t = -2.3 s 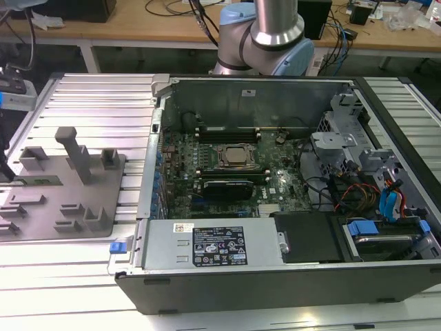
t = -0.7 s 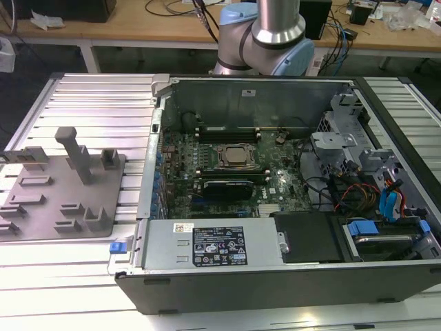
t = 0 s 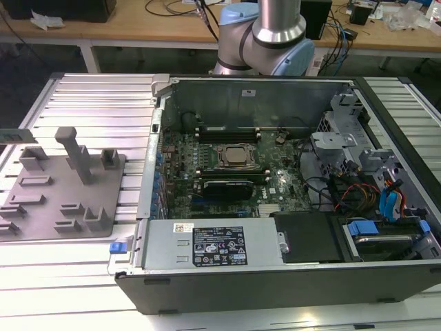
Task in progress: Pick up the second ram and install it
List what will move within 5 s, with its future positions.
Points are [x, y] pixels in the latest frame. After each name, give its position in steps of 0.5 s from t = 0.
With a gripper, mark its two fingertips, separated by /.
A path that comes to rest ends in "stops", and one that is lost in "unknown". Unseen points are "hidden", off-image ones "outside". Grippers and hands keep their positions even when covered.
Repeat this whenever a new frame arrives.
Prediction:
green RAM stick: [1, 136] [1, 126] [0, 119] [0, 114] [22, 114] [43, 114] [65, 114] [97, 114] [132, 114] [159, 115] [186, 116]
gripper: outside outside outside outside outside [9, 122]/[9, 122] [51, 122]/[51, 122] [93, 122]/[93, 122] [119, 122]/[119, 122] [150, 122]/[150, 122] [175, 122]/[175, 122]

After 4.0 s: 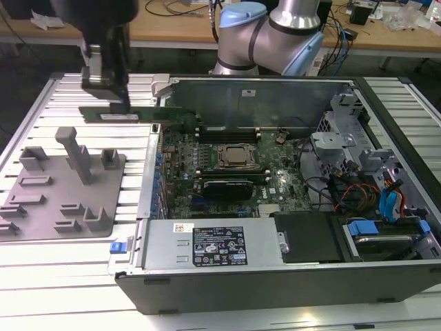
green RAM stick: [132, 114] [159, 115] [186, 116] [214, 117] [231, 120] [231, 120] [232, 117] [233, 121] [234, 125] stops
gripper: [119, 122]/[119, 122] [150, 122]/[150, 122] [175, 122]/[175, 122] [206, 123]/[206, 123] [222, 125]/[222, 125] [221, 126]/[221, 126] [222, 122]/[222, 122] [224, 124]/[224, 124] [225, 130]/[225, 130] stops

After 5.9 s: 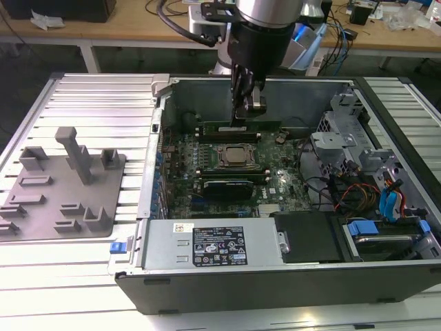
green RAM stick: [242, 128] [241, 136] [240, 142] [239, 146] [238, 152] [237, 157] [236, 160] [236, 162] [236, 163] stops
gripper: [232, 133]/[232, 133] [233, 142]/[233, 142] [232, 149]/[232, 149] [230, 153]/[230, 153] [227, 159]/[227, 159] [228, 163]/[228, 163] [227, 167]/[227, 167] [228, 169]/[228, 169] [226, 171]/[226, 171] stops

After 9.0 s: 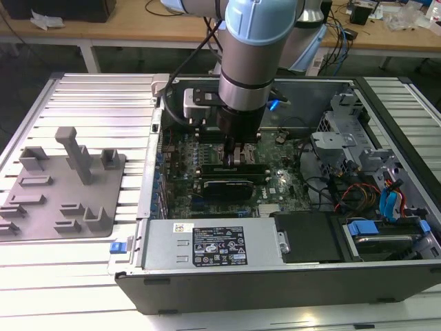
gripper: [225, 176]/[225, 176] [225, 176]/[225, 176] [225, 177]/[225, 177] [225, 178]/[225, 178] [225, 179]/[225, 179] [225, 180]/[225, 180] [224, 179]/[225, 182] [225, 170]/[226, 173] [230, 166]/[231, 169] [235, 165]/[235, 168] [235, 165]/[235, 168]

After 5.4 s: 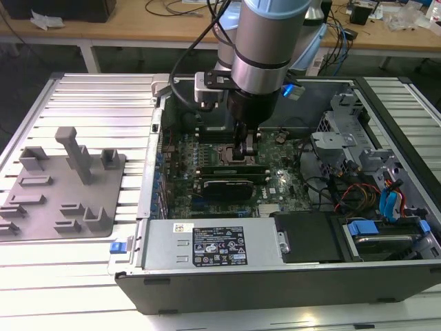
gripper: [235, 165]/[235, 168] [235, 165]/[235, 167] [239, 166]/[239, 166] [259, 166]/[259, 166] [261, 169]/[261, 169] [260, 173]/[260, 173] [259, 174]/[259, 174] [259, 176]/[259, 176] [259, 174]/[259, 174] [261, 168]/[261, 168] [248, 168]/[248, 168]

